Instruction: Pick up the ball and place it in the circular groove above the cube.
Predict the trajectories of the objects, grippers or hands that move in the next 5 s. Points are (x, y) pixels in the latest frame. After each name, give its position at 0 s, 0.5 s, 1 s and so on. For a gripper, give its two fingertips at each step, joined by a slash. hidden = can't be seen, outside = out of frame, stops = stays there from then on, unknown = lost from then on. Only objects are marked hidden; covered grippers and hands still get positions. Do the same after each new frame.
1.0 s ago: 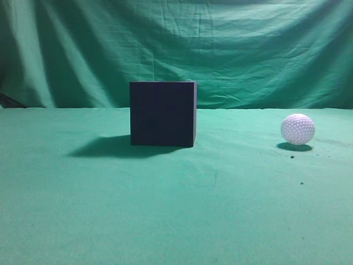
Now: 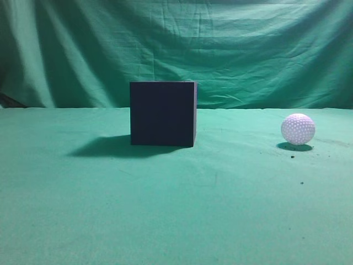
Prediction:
white dimpled ball: (298, 129) (298, 129) (298, 129) (298, 129) (298, 129) (269, 89) (233, 46) (171, 64) (167, 82) stops
robot's right gripper: outside outside outside (334, 54)/(334, 54) (278, 120)/(307, 120) (276, 136)/(292, 135) (217, 50)/(232, 52) (155, 72)/(171, 74) (144, 65)/(171, 68) outside outside

